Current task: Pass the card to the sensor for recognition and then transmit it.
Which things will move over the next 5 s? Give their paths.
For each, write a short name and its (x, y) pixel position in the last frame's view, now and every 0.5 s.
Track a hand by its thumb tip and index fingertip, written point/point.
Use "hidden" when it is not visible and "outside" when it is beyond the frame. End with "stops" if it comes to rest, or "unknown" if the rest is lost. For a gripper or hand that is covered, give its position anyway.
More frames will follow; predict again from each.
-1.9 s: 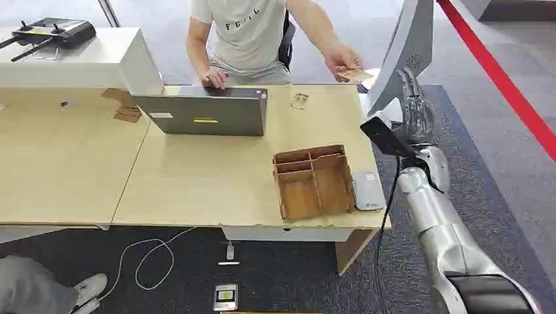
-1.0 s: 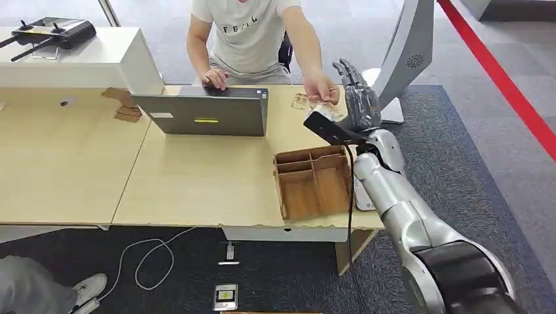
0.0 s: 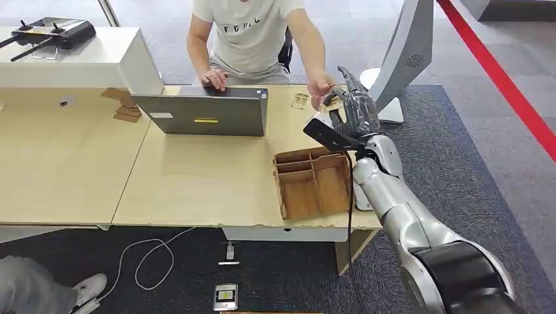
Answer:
tan printed card: (332, 103) (342, 112) (357, 123) (368, 135) (365, 144) (367, 153) (371, 164) (372, 174) (374, 178) (370, 171) (358, 144)
robot hand: (332, 111)/(325, 102) (342, 119)/(334, 111) (358, 129)/(351, 122) (368, 142)/(361, 136) (365, 150)/(357, 144) (367, 158)/(360, 153) (372, 169)/(364, 164) (374, 179)/(366, 174) (376, 184)/(368, 178) (372, 177)/(364, 170) (361, 150)/(353, 143)
human hand on the right: (327, 92)/(316, 108) (317, 94)/(317, 105) (310, 95)/(315, 105) (308, 95)/(314, 105) (308, 95)/(314, 105) (308, 95)/(314, 105) (308, 95)/(314, 105) (308, 95)/(314, 105) (308, 95)/(314, 105) (308, 92)/(314, 103) (308, 85)/(314, 97)

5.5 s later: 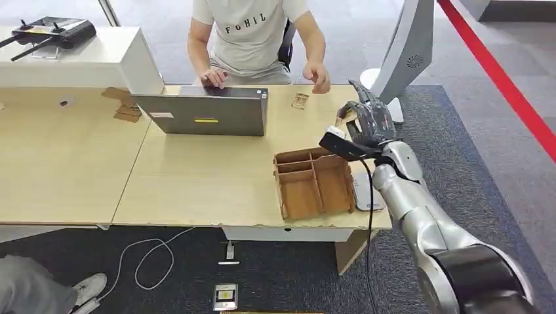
tan printed card: (346, 117) (329, 113) (321, 108) (318, 100) (307, 93) (300, 98) stops
robot hand: (349, 123)/(341, 115) (334, 118)/(325, 109) (329, 114)/(320, 106) (319, 118)/(316, 95) (319, 126)/(322, 85) (320, 129)/(321, 86) (321, 131)/(317, 86) (316, 146)/(305, 98) (312, 150)/(299, 102) (312, 160)/(298, 115) (314, 163)/(301, 120)
human hand on the right: (308, 77)/(314, 91) (310, 98)/(314, 113) (315, 100)/(320, 106) (313, 94)/(320, 96) (308, 86)/(315, 90) (301, 90)/(309, 95) (291, 96)/(297, 105) stops

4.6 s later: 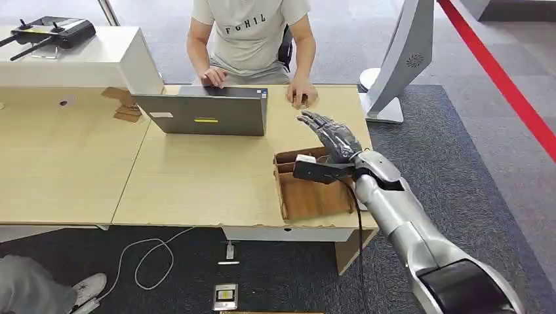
robot hand: (313, 162)/(298, 118) (314, 163)/(301, 121) (318, 164)/(305, 123) (319, 166)/(307, 126) (320, 166)/(309, 126) (324, 165)/(313, 126) (330, 165)/(320, 125) (333, 165)/(324, 126) (333, 166)/(324, 130) (331, 163)/(324, 141) (330, 159)/(325, 149)

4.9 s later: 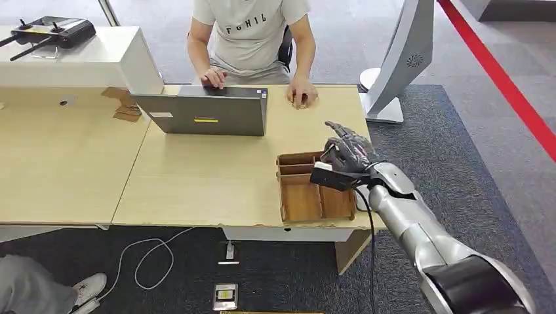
brown printed card: (329, 158) (329, 154) (325, 146) (326, 145) (323, 114) (323, 102) (324, 95) (326, 85) (303, 84) (298, 94) (296, 98)
robot hand: (330, 160)/(325, 150) (331, 154)/(326, 144) (327, 145)/(320, 134) (328, 144)/(321, 134) (326, 110)/(319, 102) (325, 97)/(318, 90) (327, 89)/(320, 82) (329, 90)/(324, 79) (331, 108)/(328, 56) (410, 129)/(419, 92) outside
human hand on the right: (289, 99)/(297, 108) (289, 99)/(297, 108) (289, 99)/(297, 108) (289, 99)/(297, 108) (290, 97)/(300, 105) (297, 90)/(310, 98) (318, 91)/(326, 98) (322, 79)/(330, 85) (306, 77)/(313, 83) (293, 90)/(303, 98) (288, 96)/(298, 105)

